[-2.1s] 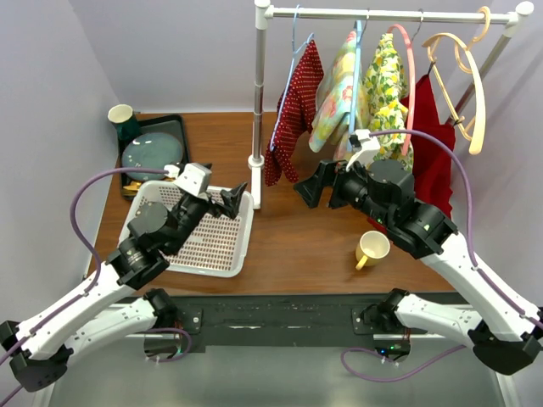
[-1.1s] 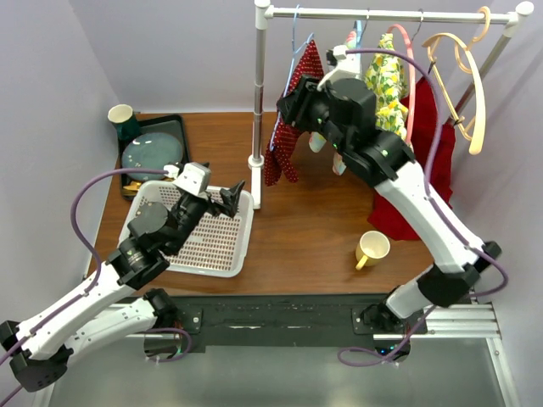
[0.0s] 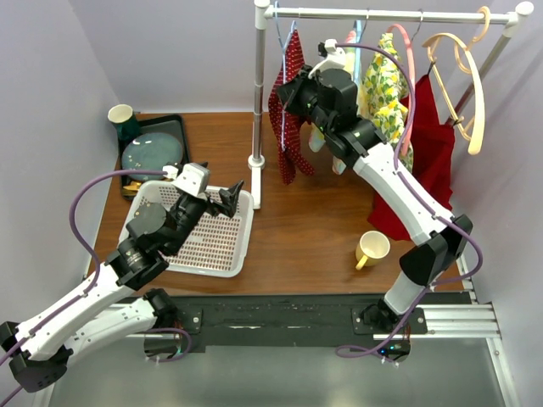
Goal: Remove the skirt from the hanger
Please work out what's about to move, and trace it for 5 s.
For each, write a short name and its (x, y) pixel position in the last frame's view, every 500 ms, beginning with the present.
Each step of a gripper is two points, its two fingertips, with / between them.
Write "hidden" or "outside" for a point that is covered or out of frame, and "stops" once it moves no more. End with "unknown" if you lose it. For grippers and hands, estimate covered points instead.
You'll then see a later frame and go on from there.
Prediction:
red polka-dot skirt: (290, 109) (307, 99) (298, 140) (292, 158) (292, 162) (297, 173) (267, 182) (227, 194) (217, 216) (213, 229) (213, 231)
thin blue wire hanger: (285, 76) (303, 69) (304, 110) (305, 127) (307, 132) (316, 140) (320, 152) (317, 161) (315, 166) stops
robot's left gripper: (208, 162)/(242, 180) (209, 162)/(242, 180) (237, 172)/(263, 201) (273, 190)/(288, 222) (296, 201)/(309, 233) (287, 209)/(287, 209) (226, 162)/(226, 162) (159, 116)/(159, 116) (179, 155)/(180, 155) (184, 202)/(185, 202) (158, 203)/(186, 193)
robot's right gripper: (280, 88)/(281, 88) (296, 73)/(297, 74) (299, 123)/(300, 123) (303, 147)/(304, 147) (302, 144)/(302, 144) (315, 149)/(315, 149) (316, 165)/(317, 166) (315, 173)/(315, 173) (313, 178)/(313, 178) stops

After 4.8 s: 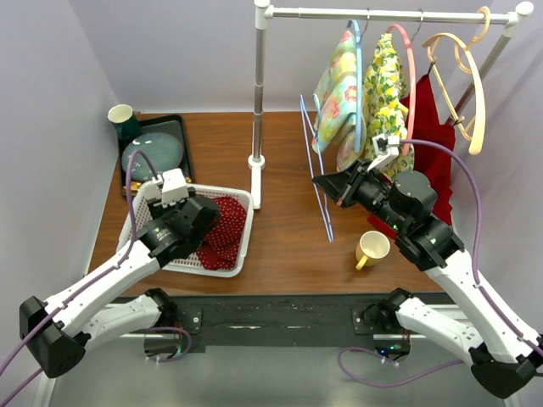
thin blue wire hanger: (317, 167) (317, 167) (311, 166) (303, 141) (292, 96) (293, 71) (286, 72) (285, 77) (287, 80) stops
robot's left gripper: (161, 213)/(184, 206) (185, 187)/(205, 183) (191, 239)/(203, 235) (185, 151)/(222, 153) (199, 173)/(232, 186) (201, 172)/(234, 186) (201, 172)/(234, 187) (200, 172)/(233, 186) (201, 167)/(234, 182) (211, 170)/(243, 184) (207, 169)/(240, 183)
robot's right gripper: (316, 178)/(316, 178) (315, 179)/(316, 179) (310, 179)/(310, 179) (299, 150)/(300, 150) (285, 108)/(286, 108) (288, 77)/(289, 77) (277, 93)/(286, 96) (288, 113)/(315, 118) (336, 136)/(367, 138) (340, 116)/(368, 119) (354, 108)/(367, 109)

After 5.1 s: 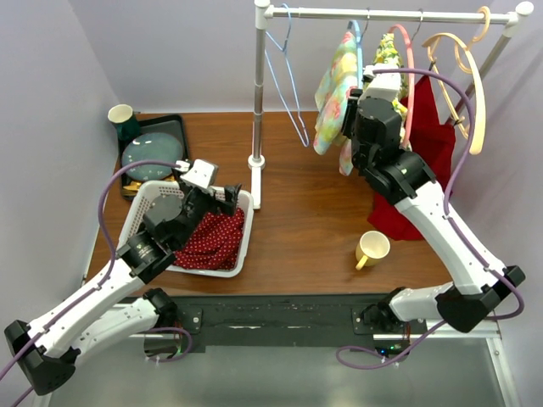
pastel floral skirt: (339, 102) (338, 100) (339, 85) (341, 93) (336, 108) (337, 129) (335, 158) (324, 191) (321, 195) (331, 207) (336, 213)
curved blue plastic hanger: (356, 81) (361, 80) (366, 65) (363, 71) (357, 88) (357, 109) (354, 140) (340, 173) (336, 176) (337, 183) (341, 189)
robot's left gripper: (207, 169)/(239, 183) (207, 169)/(239, 183) (204, 169)/(237, 183) (205, 169)/(237, 184) (205, 169)/(237, 184) (205, 169)/(238, 184) (220, 172)/(249, 193) (285, 193)/(306, 224) (316, 200)/(337, 230) (330, 209)/(335, 216) (314, 204)/(315, 204)
robot's right gripper: (355, 108)/(367, 109) (359, 107)/(362, 107) (366, 94)/(370, 95) (368, 95)/(372, 95) (365, 110)/(369, 110) (372, 127)/(376, 127) (375, 169)/(378, 169) (360, 198)/(363, 198) (360, 201)/(363, 201) (355, 201)/(357, 201) (355, 201)/(357, 201)

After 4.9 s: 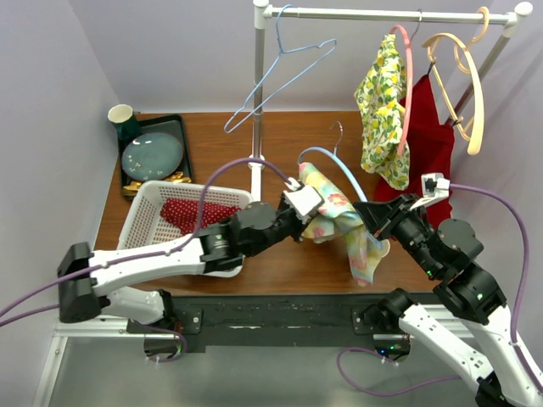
pastel floral skirt: (341, 217) (302, 188) (173, 175) (167, 199) (199, 220) (193, 223) (192, 225) (192, 227) (191, 228) (188, 230) (187, 230)
curved blue plastic hanger: (341, 190) (341, 183) (350, 183) (354, 184) (354, 184) (352, 184) (353, 184) (354, 182) stops
robot's left gripper: (320, 208)/(320, 208) (266, 169)/(266, 169) (159, 117)/(160, 117) (182, 148)/(182, 149) (189, 203)/(189, 203) (158, 221)/(158, 221) (145, 203)/(147, 201) (152, 197)/(181, 185) (184, 167)/(207, 165) (178, 228)/(186, 223) (157, 186)/(169, 172)
robot's right gripper: (356, 202)/(358, 201) (356, 196)/(359, 196) (364, 194)/(367, 194) (363, 195)/(366, 195) (365, 196)/(367, 195) (363, 195)/(366, 195) (365, 196)/(368, 196) (366, 194)/(369, 194) (367, 194)/(369, 194) (370, 196)/(373, 195) (370, 196)/(373, 196)

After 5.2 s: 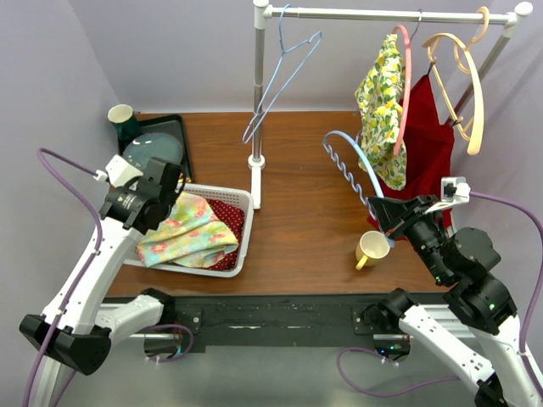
curved blue plastic hanger: (358, 182) (359, 182) (356, 174) (341, 138) (348, 88) (345, 83) (334, 80) (337, 81) (338, 79) (337, 75) (340, 75)
robot's left gripper: (157, 206)/(165, 195) (192, 252)/(195, 249) (169, 206)/(187, 185) (166, 170)/(197, 161) (173, 184)/(204, 183) (175, 183)/(206, 182) (176, 183)/(208, 183) (177, 183)/(208, 183) (180, 181)/(211, 183) stops
robot's right gripper: (371, 196)/(374, 196) (371, 196)/(374, 196) (368, 190)/(371, 190) (350, 145)/(353, 145) (352, 109)/(356, 109) (342, 98)/(346, 99) (332, 122)/(359, 123) (370, 106)/(402, 107) (402, 91)/(431, 93) (402, 109)/(413, 110) (402, 103)/(406, 103)

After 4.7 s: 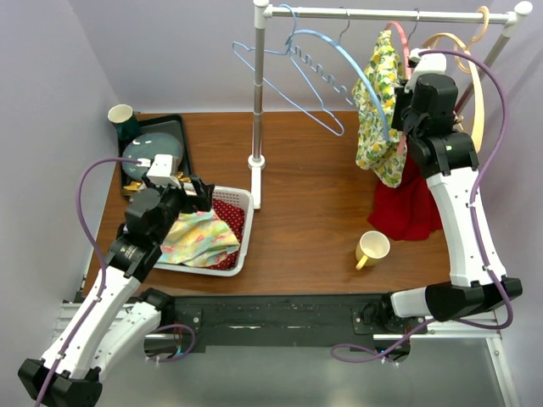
curved blue plastic hanger: (343, 76) (338, 73) (340, 80) (337, 81) (332, 81) (331, 76) (330, 73) (327, 71) (327, 74) (329, 76) (323, 73)
lemon-print skirt: (380, 111) (379, 108) (387, 109) (381, 141) (371, 173) (363, 186) (356, 183) (355, 181) (353, 181) (341, 171) (307, 165)
pink plastic hanger: (399, 83) (400, 75) (410, 78) (407, 112) (399, 147) (392, 164) (386, 162) (384, 161) (383, 162) (379, 161) (376, 155)
robot's left gripper: (181, 181)/(212, 184) (182, 181)/(213, 184) (185, 181)/(215, 185) (186, 181)/(216, 185) (198, 181)/(226, 194) (244, 188)/(266, 214) (306, 192)/(326, 225) (342, 205)/(357, 240) (355, 219)/(355, 219) (304, 182)/(304, 182) (220, 151)/(221, 151)
robot's right gripper: (403, 108)/(406, 108) (407, 89)/(411, 89) (414, 94)/(419, 94) (416, 110)/(420, 110) (406, 168)/(409, 169) (396, 182)/(399, 183) (390, 182)/(393, 183) (388, 183)/(391, 184) (386, 185)/(388, 186) (385, 185)/(387, 186) (388, 181)/(390, 183)

